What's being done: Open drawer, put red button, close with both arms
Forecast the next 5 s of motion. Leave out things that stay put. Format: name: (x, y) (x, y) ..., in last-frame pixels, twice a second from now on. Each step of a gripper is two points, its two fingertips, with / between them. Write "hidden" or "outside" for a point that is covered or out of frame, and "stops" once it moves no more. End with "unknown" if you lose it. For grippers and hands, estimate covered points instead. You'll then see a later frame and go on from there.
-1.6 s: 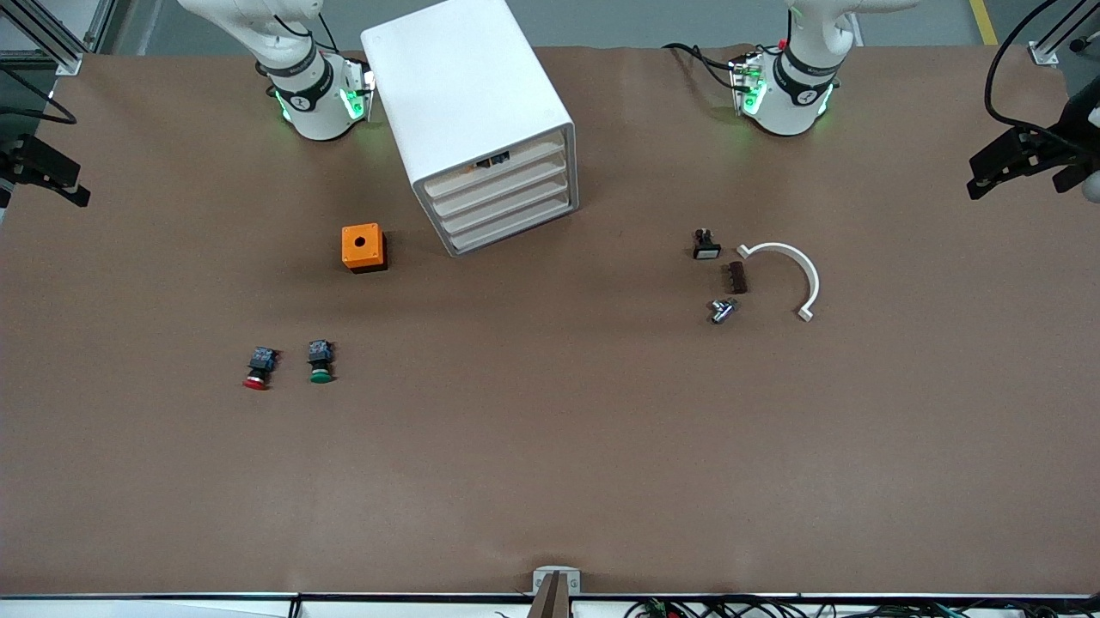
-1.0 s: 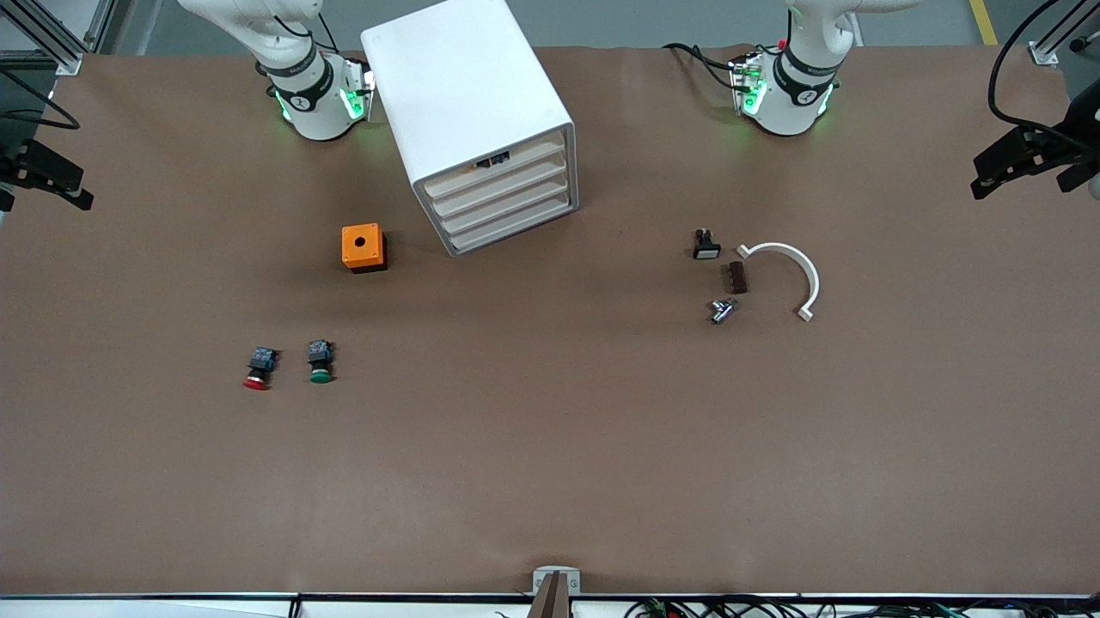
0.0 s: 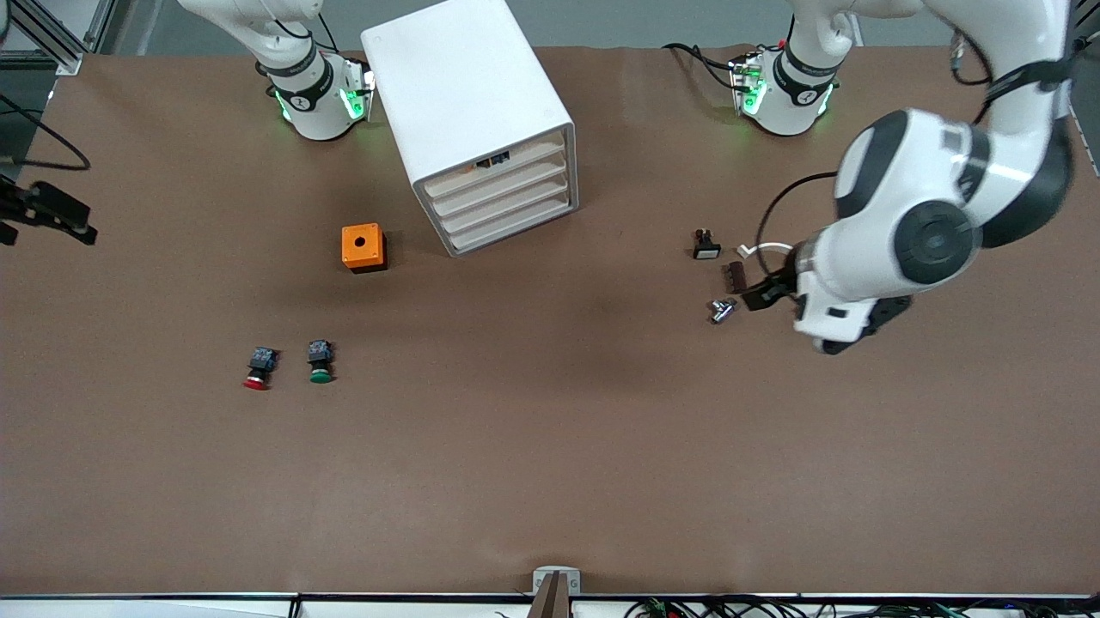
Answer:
red push button: (259, 367) (259, 367) (259, 367) (259, 367) (259, 367) (259, 367) (259, 367) (234, 361) (261, 317) (300, 309) (340, 300)
robot's left gripper: (755, 292)/(804, 261) (663, 280)/(686, 231) (597, 247)/(597, 198) (557, 227)/(548, 198) (523, 195)/(517, 177) (511, 176)/(506, 159) (508, 169)/(506, 164) (512, 179)/(506, 160) (534, 219)/(522, 190) (515, 202)/(505, 179) (504, 189)/(502, 184)
robot's right gripper: (16, 238)/(91, 238) (63, 303)/(124, 305) (148, 362)/(200, 368) (200, 365)/(244, 373) (227, 352)/(267, 362) (239, 354)/(278, 364) (254, 357)/(272, 361) (230, 343)/(249, 349) (270, 292)/(289, 305) (323, 281)/(340, 296) (352, 277)/(368, 293)

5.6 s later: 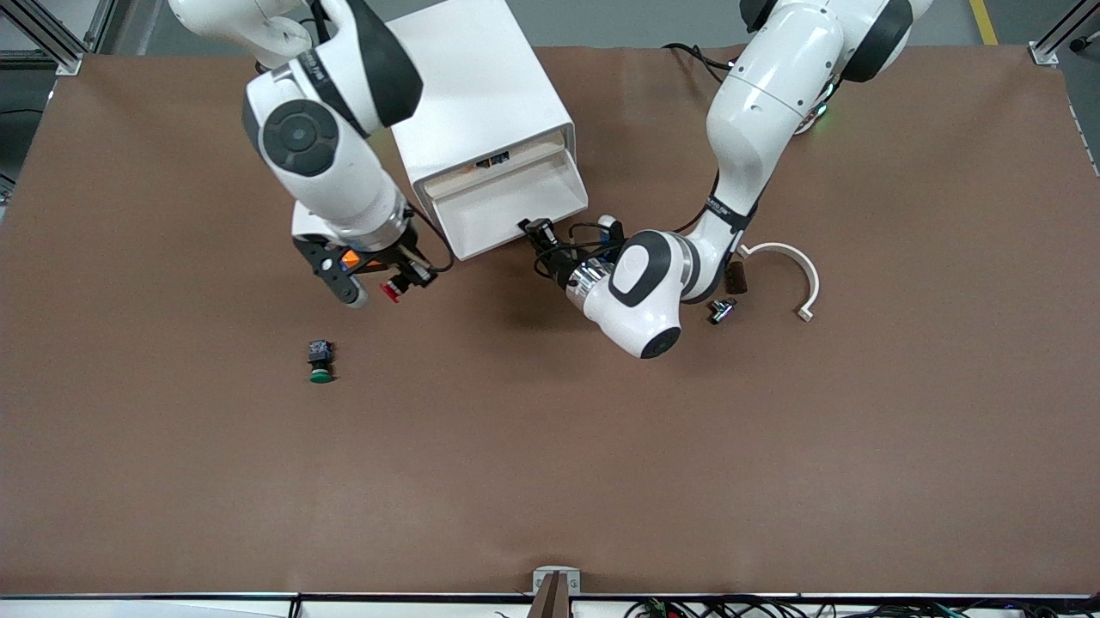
red push button: (399, 283) (437, 263) (469, 244) (493, 220) (502, 218) (507, 221) (507, 222) (506, 222) (507, 220) hidden hidden
white cabinet drawer: (498, 184) (500, 188) (500, 189) (500, 189) (500, 189) (500, 189) (500, 189) (500, 189) (499, 186) (490, 167) (481, 148)
robot's left gripper: (522, 227)/(520, 222) (532, 260)/(524, 235) (598, 344)/(588, 300) (646, 376)/(645, 326) (664, 385)/(670, 332) (673, 386)/(683, 333) (648, 367)/(672, 322) (604, 356)/(635, 319) (554, 340)/(589, 312) (511, 284)/(548, 259) (492, 231)/(529, 207)
robot's right gripper: (411, 261)/(427, 278) (464, 241)/(479, 258) (479, 226)/(492, 243) (499, 203)/(510, 221) (508, 205)/(518, 222) (512, 206)/(523, 224) (510, 191)/(532, 229) (469, 212)/(501, 250) (331, 261)/(380, 289) (185, 267)/(248, 276) (53, 248)/(121, 247)

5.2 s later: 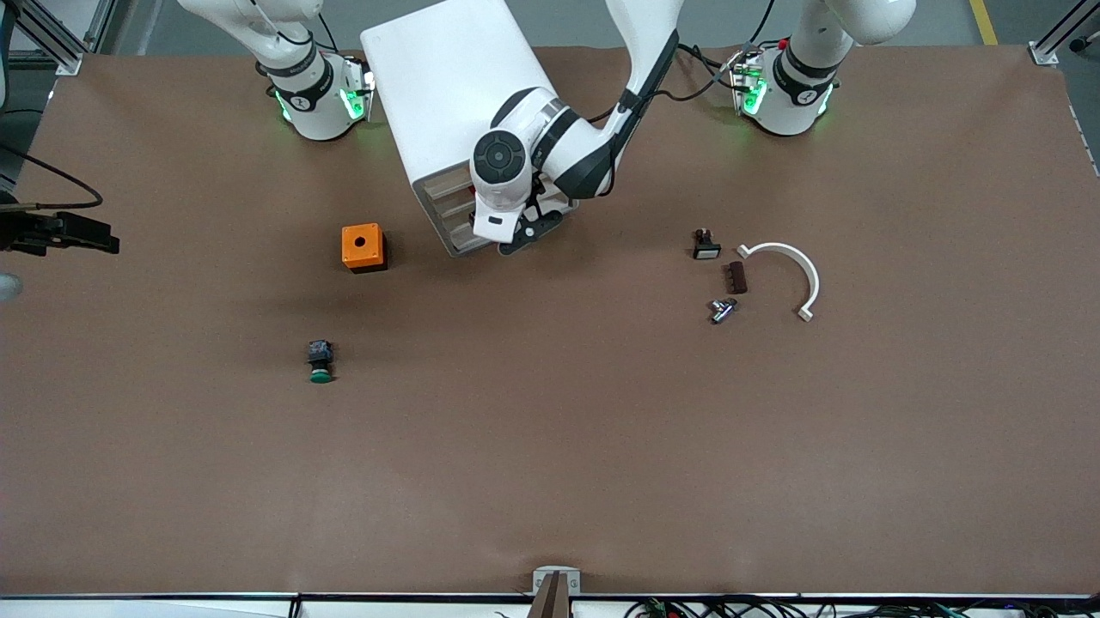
robot's left gripper: (488, 222)/(525, 199) (514, 260)/(550, 232) (611, 327)/(650, 293) (756, 310)/(805, 274) (819, 303)/(871, 269) (847, 324)/(899, 292) (891, 285)/(957, 264) (965, 233)/(1040, 221) (978, 225)/(1055, 212) (957, 225)/(1033, 214) (957, 227)/(1033, 217)
robot's right gripper: (47, 248)/(115, 246) (40, 252)/(110, 249) (12, 251)/(88, 248) (42, 245)/(115, 238) (45, 203)/(118, 198) (17, 191)/(91, 187) (14, 178)/(86, 174) (11, 175)/(82, 175) (14, 175)/(85, 174) (23, 175)/(95, 173) (27, 174)/(98, 171)

